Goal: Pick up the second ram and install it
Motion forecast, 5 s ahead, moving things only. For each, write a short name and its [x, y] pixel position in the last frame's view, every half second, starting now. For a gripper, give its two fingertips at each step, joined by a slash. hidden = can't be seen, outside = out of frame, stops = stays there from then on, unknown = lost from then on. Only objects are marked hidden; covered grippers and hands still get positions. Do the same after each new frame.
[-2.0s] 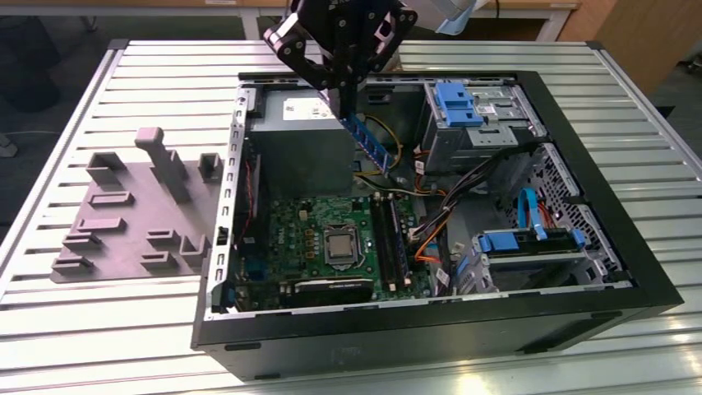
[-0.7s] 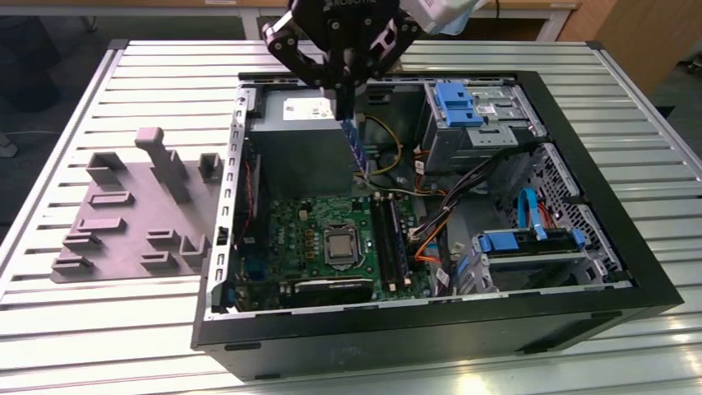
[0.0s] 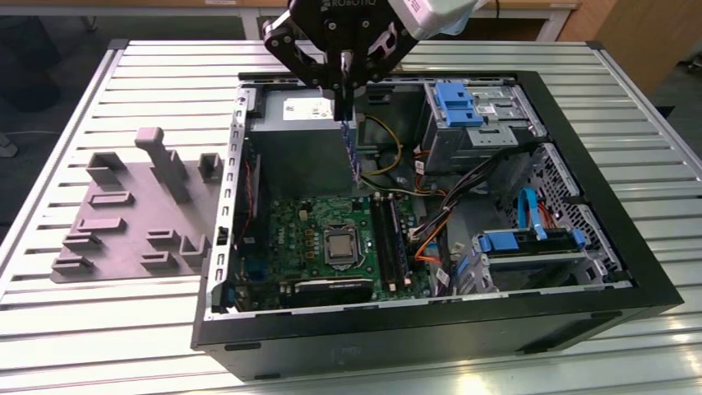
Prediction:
blue RAM stick: [347, 134] [347, 134] [349, 134] [353, 136] [359, 138] [366, 140] [374, 143] [377, 150] [380, 157] [383, 164] [386, 171]
gripper: [344, 119]/[340, 120] [344, 119]/[340, 120] [348, 119]/[344, 120] [351, 121]/[347, 121] [355, 122]/[351, 123] [363, 123]/[360, 124] [371, 125]/[367, 125] [375, 128]/[371, 129] [378, 134]/[374, 134] [381, 140]/[377, 140] [382, 145]/[378, 145]

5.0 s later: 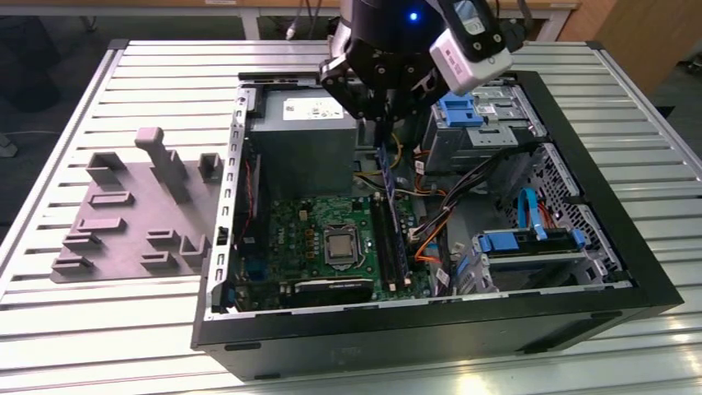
blue RAM stick: [386, 171] [386, 172] [387, 174] [387, 175] [387, 176] [387, 179] [387, 184] [387, 190] [386, 195] [387, 200] [388, 204]
gripper: [382, 145]/[378, 145] [382, 148]/[379, 149] [382, 149]/[379, 149] [382, 149]/[379, 149] [382, 149]/[379, 149] [382, 152]/[379, 153] [382, 158]/[379, 158] [381, 163]/[378, 163] [380, 168]/[377, 168] [382, 173]/[378, 173] [383, 177]/[380, 177]

